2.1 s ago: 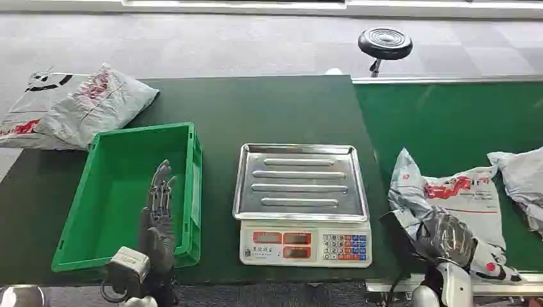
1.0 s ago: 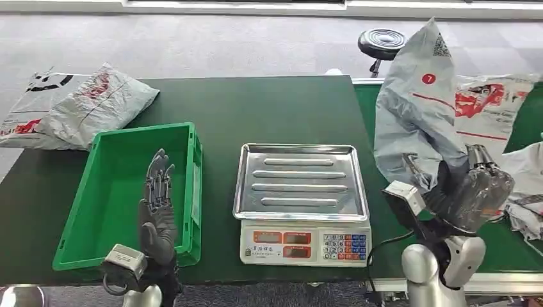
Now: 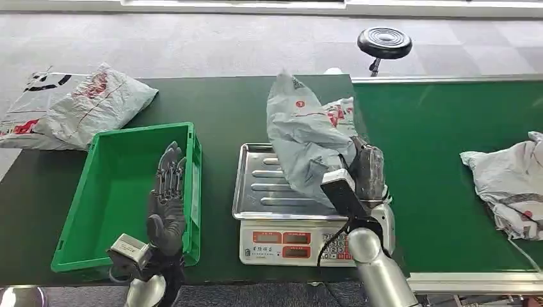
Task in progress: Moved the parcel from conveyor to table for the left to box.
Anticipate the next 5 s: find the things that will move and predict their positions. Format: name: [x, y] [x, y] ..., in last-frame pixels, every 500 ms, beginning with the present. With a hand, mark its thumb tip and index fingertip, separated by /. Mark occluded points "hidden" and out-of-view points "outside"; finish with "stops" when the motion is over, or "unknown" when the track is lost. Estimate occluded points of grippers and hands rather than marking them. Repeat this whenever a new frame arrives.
grey mailer parcel with red and black print: [316, 144] [299, 165] [291, 176] [290, 177] [290, 176] [290, 173] [290, 171] [291, 171] [291, 172] [291, 172] [202, 156]
wide grey mailer parcel with loose strip: [519, 187] [514, 187] [509, 187] [504, 187] [498, 187] [492, 187] [486, 188] [480, 188] [475, 188] [469, 188] [463, 188]
left robot hand: [154, 217]/[174, 142] [161, 217]/[184, 143] [162, 214]/[182, 141] [233, 229]/[234, 153] [301, 243]/[310, 180] [316, 242]/[345, 196] [315, 235]/[344, 200] [313, 227]/[335, 201] [312, 226]/[333, 200] [312, 226]/[333, 200] [205, 187]/[210, 174]
right robot hand: [342, 158]/[355, 138] [307, 176]/[313, 152] [295, 195]/[318, 149] [302, 205]/[340, 147] [309, 212]/[348, 154] [313, 218]/[352, 160] [318, 218]/[359, 161] [322, 216]/[366, 162] [323, 215]/[367, 162] [323, 215]/[367, 162] [352, 220]/[407, 175]

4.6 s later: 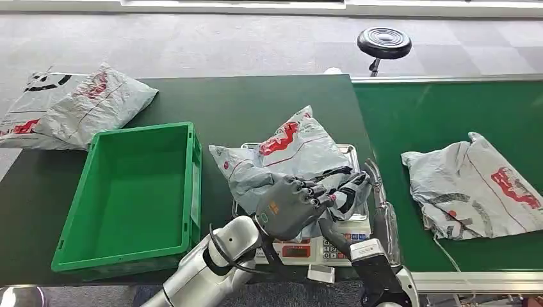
grey mailer parcel with red and black print: [291, 172] [179, 152] [68, 131] [87, 152] [90, 165] [104, 173] [126, 181] [138, 187] stops
wide grey mailer parcel with loose strip: [467, 188] [462, 188] [456, 188] [450, 188] [444, 188] [440, 188] [438, 188] stops
left robot hand: [312, 226]/[333, 200] [178, 177]/[180, 168] [44, 129]/[27, 136] [67, 142]/[51, 146] [74, 147]/[59, 148] [86, 151]/[72, 141] [111, 161]/[100, 134] [99, 180]/[101, 132] [70, 208]/[87, 140] [72, 221]/[88, 146] [86, 217]/[100, 147]
right robot hand: [323, 215]/[367, 162] [359, 221]/[417, 178] [395, 227]/[466, 194] [395, 227]/[465, 194] [395, 225]/[465, 192] [397, 224]/[466, 190] [400, 224]/[468, 190] [414, 220]/[473, 181] [462, 204]/[498, 158] [472, 192]/[498, 144] [443, 197]/[468, 160]

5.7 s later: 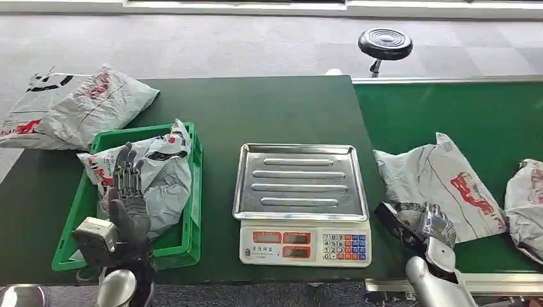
wide grey mailer parcel with loose strip: [439, 191] [445, 204] [449, 207] [443, 165] [390, 136] [349, 124] [326, 137] [304, 150] [290, 158] stops
narrow folded grey mailer parcel: [533, 212] [531, 213] [529, 214] [526, 215] [521, 217] [515, 218] [510, 219] [504, 219] [498, 220] [489, 220] [480, 220]
left robot hand: [115, 202]/[128, 144] [115, 204]/[130, 146] [116, 207]/[130, 147] [114, 213]/[126, 150] [116, 209]/[128, 144] [118, 204]/[130, 139] [122, 199]/[134, 134] [125, 194]/[137, 130] [133, 186]/[147, 126] [197, 190]/[207, 133] [278, 206]/[282, 152]
right robot hand: [399, 218]/[423, 205] [400, 225]/[423, 217] [408, 229]/[431, 220] [444, 214]/[472, 195] [410, 189]/[438, 167] [375, 177]/[399, 151] [336, 186]/[353, 154] [297, 195]/[307, 157] [280, 197]/[302, 156] [308, 200]/[358, 156] [334, 211]/[389, 159]

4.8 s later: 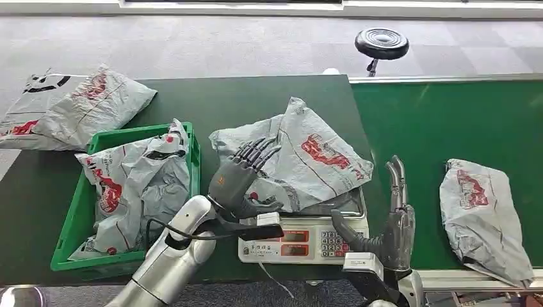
wide grey mailer parcel with loose strip: [290, 158] [292, 154] [291, 150] [278, 147] [263, 130] [258, 127] [231, 129] [123, 131] [104, 137] [117, 144] [128, 153]
narrow folded grey mailer parcel: [483, 220] [477, 220] [468, 221] [461, 221] [454, 220] [446, 220] [437, 221] [430, 221] [425, 221] stops
left robot hand: [282, 205]/[280, 148] [271, 206]/[286, 158] [275, 198]/[281, 175] [267, 188]/[272, 172] [259, 170]/[267, 154] [256, 165]/[265, 150] [236, 164]/[242, 148] [152, 161]/[150, 145] [134, 164]/[131, 148] [152, 178]/[149, 161] [143, 193]/[123, 156]
right robot hand: [334, 212]/[390, 161] [333, 209]/[386, 156] [333, 208]/[386, 156] [342, 214]/[398, 164] [346, 219]/[405, 170] [347, 220]/[405, 171] [350, 223]/[408, 175] [361, 236]/[420, 190] [360, 236]/[421, 191] [356, 234]/[416, 187] [413, 227]/[451, 179]

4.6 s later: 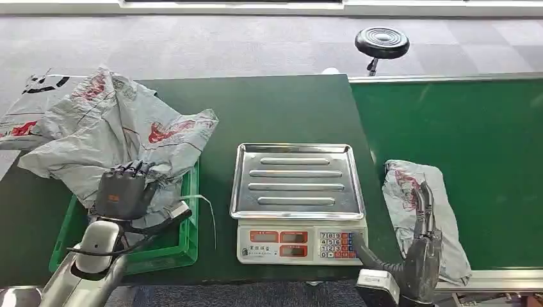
wide grey mailer parcel with loose strip: [120, 145] [130, 155] [136, 158] stops
narrow folded grey mailer parcel: [423, 220] [422, 219] [422, 218] [421, 217] [417, 215] [411, 214] [414, 210] [416, 210] [420, 210] [468, 160] [486, 137]
left robot hand: [156, 182]/[154, 165] [140, 196]/[115, 154] [91, 215]/[73, 159] [52, 233]/[42, 167] [51, 228]/[38, 161] [64, 222]/[50, 159] [76, 216]/[63, 157] [81, 215]/[67, 156] [80, 217]/[67, 157] [76, 225]/[60, 163] [79, 226]/[61, 165]
right robot hand: [356, 234]/[415, 187] [427, 225]/[460, 177] [461, 218]/[482, 171] [458, 216]/[478, 175] [424, 226]/[440, 198] [410, 233]/[425, 208] [406, 237]/[421, 224] [406, 239]/[418, 229] [410, 241]/[425, 230] [458, 216]/[480, 196] [477, 207]/[504, 183]

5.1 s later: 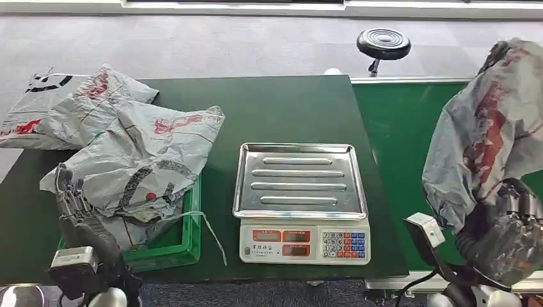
narrow folded grey mailer parcel: [488, 134] [384, 124] [326, 133] [298, 155] [287, 165] [287, 165] [287, 165] [287, 164] [288, 162] [281, 158] [273, 159]
left robot hand: [80, 226]/[62, 165] [106, 208]/[93, 146] [117, 201]/[106, 139] [119, 200]/[108, 140] [122, 201]/[110, 141] [196, 201]/[160, 126] [252, 193]/[228, 125] [278, 200]/[287, 149] [287, 204]/[306, 159] [282, 194]/[285, 175] [283, 193]/[287, 175]
right robot hand: [478, 207]/[507, 182] [391, 175]/[407, 151] [341, 169]/[353, 141] [316, 178]/[328, 145] [305, 185]/[321, 148] [422, 184]/[479, 221] outside [539, 218]/[542, 271] [529, 189]/[542, 254] [489, 179]/[542, 237] [418, 170]/[535, 150]

